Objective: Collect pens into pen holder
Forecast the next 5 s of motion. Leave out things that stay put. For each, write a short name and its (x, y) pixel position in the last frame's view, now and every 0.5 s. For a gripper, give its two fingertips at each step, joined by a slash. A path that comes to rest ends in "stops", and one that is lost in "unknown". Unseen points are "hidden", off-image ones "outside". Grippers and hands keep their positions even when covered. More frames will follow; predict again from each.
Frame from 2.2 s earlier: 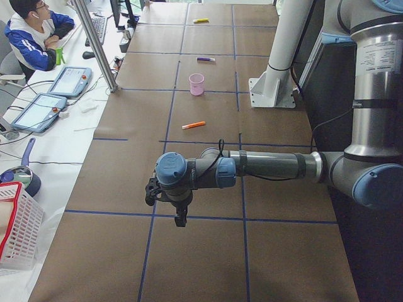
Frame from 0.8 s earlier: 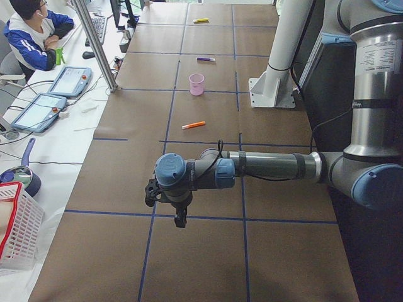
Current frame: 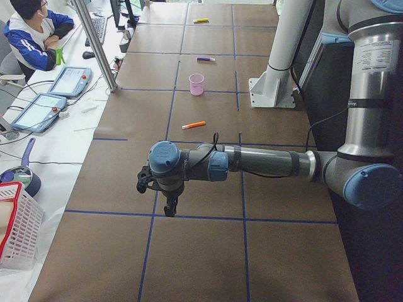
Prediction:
green pen: hidden hidden hidden (177, 167) (177, 167) (177, 167) (177, 167) (177, 167) (175, 164) (174, 162) (167, 141)
robot's left gripper: (173, 211)/(179, 189) (165, 189)/(174, 170) (167, 174)/(177, 157) (167, 171)/(176, 156) (164, 169)/(172, 155) (167, 170)/(175, 156) (170, 171)/(178, 157) (171, 170)/(178, 159) (173, 169)/(177, 164) (170, 165)/(172, 163) (160, 142)/(162, 140)

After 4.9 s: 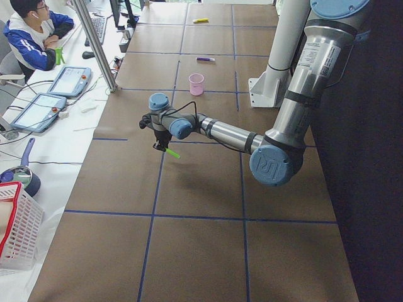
green pen: (170, 152) (159, 114) (165, 91) (180, 76) (190, 67) (192, 73) (195, 79) (195, 81) stops
robot's left gripper: (164, 152)/(166, 149) (150, 117)/(152, 115) (160, 78)/(162, 77) (175, 64)/(178, 63) (187, 63)/(189, 61) (188, 67)/(190, 65) (189, 71)/(191, 69) (189, 73)/(193, 69) (185, 72)/(195, 64) (177, 72)/(187, 64) (172, 86)/(183, 77)
robot's right gripper: (200, 2)/outside (200, 2)/outside (201, 3)/outside (201, 3)/outside (201, 3)/outside (201, 3)/(201, 0) (201, 3)/(201, 0) (201, 3)/(201, 0) (201, 3)/(201, 0) (202, 7)/(201, 3) (201, 12)/(199, 7)

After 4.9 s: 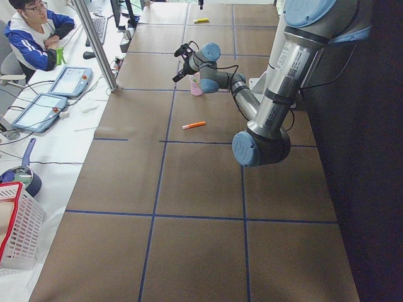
yellow pen: (201, 21) (201, 21) (201, 21) (201, 21) (201, 21) (201, 21) (201, 21) (195, 19) (187, 17) (179, 15) (177, 29)
robot's left gripper: (174, 81)/(184, 71) (170, 95)/(181, 84) (171, 99)/(181, 88) (171, 100)/(181, 89) (171, 101)/(181, 90) (171, 102)/(182, 92) (171, 103)/(182, 92) (171, 103)/(182, 92) (175, 112)/(184, 101) (179, 126)/(186, 115) (183, 129)/(186, 117)
robot's right gripper: (202, 11)/(200, 6) (199, 15)/(197, 11) (198, 19)/(195, 15) (198, 22)/(196, 17) (199, 23)/(196, 18) (199, 24)/(197, 20) (198, 23)/(198, 22) (196, 22)/(195, 21) (185, 17)/(184, 16) (175, 15)/(175, 14) (171, 25)/(170, 25)

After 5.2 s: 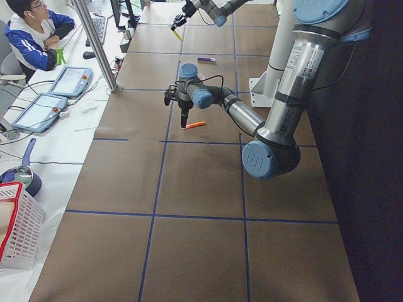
yellow pen: (176, 34) (182, 52) (189, 63) (194, 71) (196, 74) hidden hidden hidden hidden hidden (196, 82)
robot's left gripper: (183, 128)/(185, 116) (184, 127)/(186, 115) (184, 128)/(185, 116) (184, 128)/(185, 116) (184, 128)/(186, 116) (184, 127)/(186, 116) (187, 128)/(188, 116) (192, 130)/(191, 119) (191, 132)/(190, 121) (190, 133)/(189, 123) (188, 132)/(187, 122)
robot's right gripper: (172, 30)/(171, 30) (177, 46)/(176, 46) (185, 59)/(184, 58) (190, 66)/(189, 65) (191, 71)/(189, 69) (194, 71)/(189, 65) (191, 65)/(185, 58) (188, 54)/(185, 46) (189, 50)/(186, 42) stops

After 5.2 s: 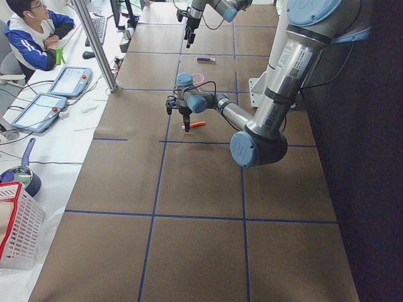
orange pen: (193, 125) (193, 125) (193, 125) (192, 122) (189, 111) (184, 95) (178, 74) (183, 65) (192, 67) (194, 73) (197, 79)
robot's left gripper: (187, 132)/(186, 122) (187, 130)/(186, 122) (188, 129)/(187, 123) (188, 128)/(188, 126) (186, 120)/(186, 118) (177, 96)/(178, 94) (170, 70)/(172, 68) (177, 62)/(179, 60) (186, 64)/(187, 62) (187, 68)/(188, 66) (186, 72)/(192, 65)
robot's right gripper: (188, 49)/(186, 41) (188, 48)/(186, 41) (188, 48)/(186, 41) (188, 48)/(186, 41) (187, 48)/(185, 40) (188, 45)/(187, 37) (189, 38)/(190, 30) (191, 34)/(193, 28) stops

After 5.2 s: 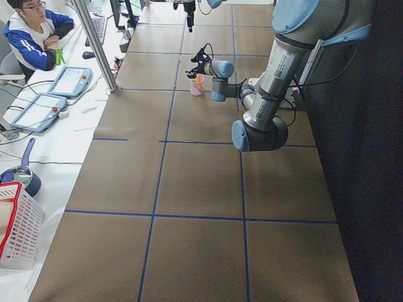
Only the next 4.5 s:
purple pen: (206, 59) hidden hidden (206, 59) (206, 59) (206, 59) (206, 59) (204, 57) (199, 48) (194, 40)
robot's left gripper: (186, 72)/(195, 62) (182, 68)/(191, 57) (164, 82)/(175, 71) (153, 102)/(165, 90) (152, 111)/(165, 99) (153, 112)/(165, 100) (154, 114)/(167, 103) (154, 115)/(167, 103) (152, 116)/(165, 104) (148, 124)/(161, 111)
robot's right gripper: (192, 33)/(193, 27) (194, 37)/(195, 31) (196, 47)/(197, 40) (197, 58)/(199, 51) (198, 60)/(200, 53) (200, 62)/(201, 55) (201, 62)/(201, 57) (201, 61)/(201, 59) (199, 56)/(199, 55) (189, 39)/(188, 38)

